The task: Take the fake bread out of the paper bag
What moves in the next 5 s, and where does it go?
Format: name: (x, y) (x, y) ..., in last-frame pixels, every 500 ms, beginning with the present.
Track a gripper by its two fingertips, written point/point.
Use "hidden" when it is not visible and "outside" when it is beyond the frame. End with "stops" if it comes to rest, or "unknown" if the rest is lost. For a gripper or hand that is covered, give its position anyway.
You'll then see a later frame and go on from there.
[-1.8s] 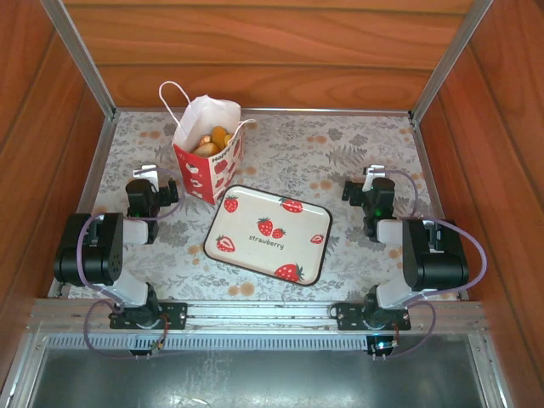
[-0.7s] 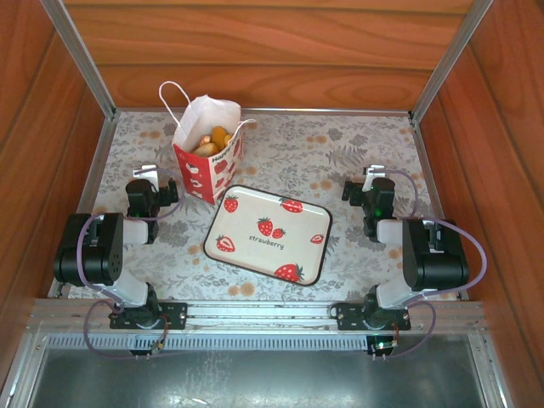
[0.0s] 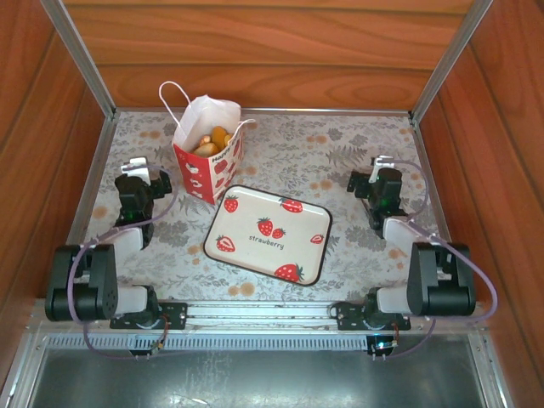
strawberry print tray: (268, 235) (268, 235) (268, 235) (267, 234) (269, 224) (275, 207) (281, 198) stops
robot's left gripper: (130, 171)/(162, 168) (114, 180)/(144, 166) (117, 188)/(145, 172) (120, 187)/(147, 171) (118, 183)/(146, 167) (116, 180)/(144, 164) (109, 154)/(138, 138) (110, 152)/(141, 136) stops
robot's right gripper: (354, 171)/(383, 176) (344, 191)/(371, 204) (326, 235)/(340, 242) (321, 239)/(332, 246) (319, 224)/(324, 227) (332, 207)/(335, 209) (337, 191)/(341, 192) (336, 182)/(358, 186) (370, 219)/(400, 232) (364, 223)/(393, 234) (367, 208)/(387, 217)

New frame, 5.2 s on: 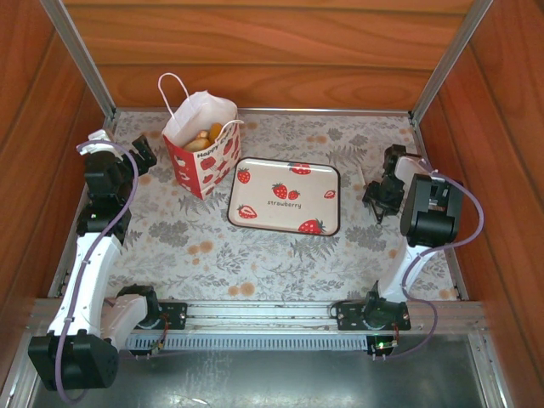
white-tipped metal tongs: (378, 193) (379, 191) (380, 188) (376, 187) (368, 186) (367, 183) (366, 178) (362, 169) (349, 163) (327, 163) (320, 167)
robot's left gripper: (112, 151)/(143, 138) (113, 152)/(144, 138) (113, 152)/(144, 138) (110, 151)/(141, 137) (109, 151)/(141, 137) (107, 150)/(139, 136) (107, 150)/(139, 136) (107, 150)/(139, 137) (108, 152)/(140, 139) (109, 152)/(141, 139) (110, 138)/(143, 125)
robot's right gripper: (366, 206)/(384, 214) (364, 199)/(386, 208) (368, 199)/(385, 205) (370, 198)/(376, 201) (361, 192)/(367, 194) (362, 199)/(367, 202) (359, 190)/(371, 195) (363, 192)/(367, 194) (336, 174)/(341, 177) (320, 171)/(327, 178) (315, 171)/(319, 174)

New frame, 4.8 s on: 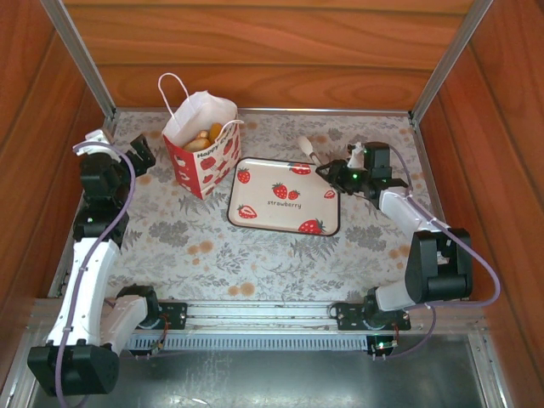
red and white paper bag: (202, 145) (202, 145) (202, 145) (202, 145) (202, 145) (202, 145) (204, 144) (199, 138) (205, 143) (212, 151) (218, 159)
white-tipped metal tongs: (320, 165) (320, 170) (320, 170) (320, 171) (320, 172) (319, 170) (317, 166) (312, 160) (308, 158) (288, 167) (264, 178)
yellow-orange fake bread: hidden hidden hidden hidden hidden hidden (227, 148) (218, 148) (224, 153) (228, 158) (231, 163)
striped fake croissant: (201, 137) (201, 137) (201, 137) (201, 137) (201, 137) (201, 136) (201, 136) (193, 133) (199, 135) (206, 139) (212, 143)
robot's left gripper: (111, 150)/(143, 137) (116, 107)/(150, 98) (146, 109)/(174, 104) (157, 112)/(182, 109) (171, 110)/(185, 110) (179, 111)/(187, 113) (180, 111)/(181, 111) (177, 101)/(178, 101) (185, 105)/(186, 105) (192, 113)/(193, 114) (199, 121)/(200, 121)
robot's right gripper: (316, 171)/(322, 176) (315, 175)/(319, 178) (317, 175)/(321, 178) (316, 179)/(321, 182) (316, 179)/(321, 181) (314, 177)/(319, 180) (312, 172)/(317, 175) (309, 166)/(313, 168) (306, 167)/(311, 169) (292, 166)/(297, 167) (264, 188)/(270, 188)

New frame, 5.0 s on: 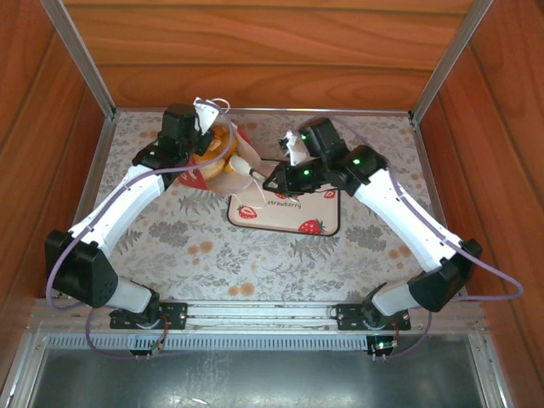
white-tipped metal tongs: (264, 178) (260, 179) (256, 180) (253, 180) (254, 181) (256, 179) (262, 175) (279, 172) (316, 180) (329, 192) (318, 191)
yellow-orange fake bread: (231, 163) (232, 165) (232, 167) (233, 169) (234, 170) (235, 168) (238, 161) (249, 149) (285, 149) (317, 174) hidden
striped fake croissant: (212, 143) (213, 146) (214, 148) (215, 151) (217, 151) (216, 149) (216, 149) (217, 150) (213, 150) (209, 152) (201, 154)
robot's left gripper: (199, 120)/(200, 121) (200, 125)/(200, 125) (203, 128)/(204, 128) (204, 129)/(205, 129) (205, 129)/(205, 130) (206, 130)/(206, 130) (207, 129)/(208, 129) (205, 126)/(205, 126) (200, 122)/(201, 122) (193, 123)/(194, 123) (184, 124)/(184, 125)
robot's right gripper: (265, 187)/(271, 187) (256, 190)/(264, 192) (253, 188)/(263, 190) (252, 187)/(264, 189) (253, 186)/(263, 188) (254, 186)/(260, 187) (257, 184)/(264, 184) (273, 179)/(280, 179) (318, 188)/(326, 188) (329, 198)/(337, 196) (325, 197)/(332, 194)

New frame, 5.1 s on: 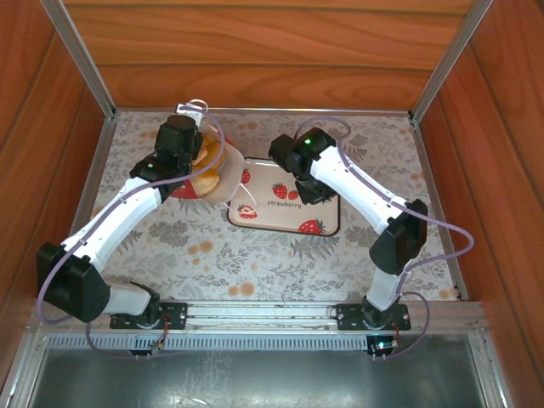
red and white paper bag: (208, 164) (200, 163) (193, 161) (194, 162) (197, 164) (199, 165) (200, 167) (202, 166) (203, 166) (204, 166) (208, 166)
white-tipped metal tongs: (316, 190) (314, 190) (304, 195) (302, 194) (305, 193) (310, 194) (315, 194) (313, 191) (299, 182) (274, 175) (249, 177)
striped fake croissant: (199, 154) (190, 154) (184, 153) (184, 153) (188, 155) (189, 156) (190, 157) (192, 157) (195, 156) (198, 156) (201, 157)
robot's left gripper: (178, 125)/(178, 125) (169, 125)/(170, 125) (162, 124)/(163, 124) (163, 124)/(164, 124) (167, 127)/(168, 127) (172, 129)/(173, 129) (177, 129)/(177, 129) (180, 129)/(180, 129) (184, 129)/(184, 130) (186, 129)/(187, 129) (192, 130)/(193, 131)
robot's right gripper: (326, 197)/(333, 194) (325, 198)/(332, 195) (310, 207)/(321, 200) (305, 207)/(318, 200) (312, 206)/(320, 203) (306, 209)/(313, 208) (313, 209)/(320, 208) (317, 210)/(324, 209) (310, 198)/(318, 198) (264, 184)/(271, 183) (230, 185)/(242, 183)

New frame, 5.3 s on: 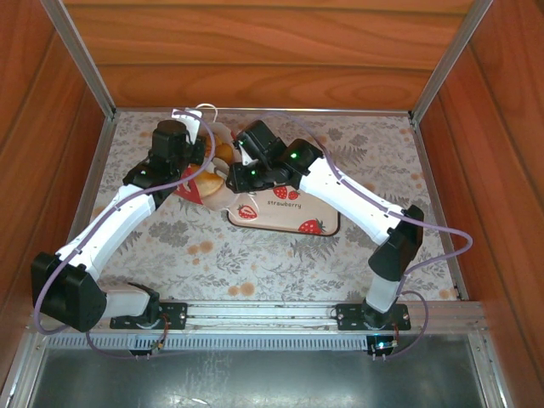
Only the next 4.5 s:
white-tipped metal tongs: (235, 178) (236, 176) (238, 173) (236, 170) (233, 168) (233, 166) (242, 166) (265, 163) (287, 159) (305, 156)
striped fake croissant: (203, 157) (204, 158) (204, 158) (205, 158) (206, 158) (207, 157) (214, 151) (233, 141) (253, 131) (269, 122)
robot's right gripper: (228, 184)/(241, 183) (234, 175)/(245, 177) (228, 178)/(239, 179) (224, 174)/(234, 176) (221, 168)/(233, 172) (223, 169)/(230, 171) (236, 173)/(243, 175) (253, 175)/(260, 176) (273, 173)/(279, 173) (311, 169)/(317, 170)

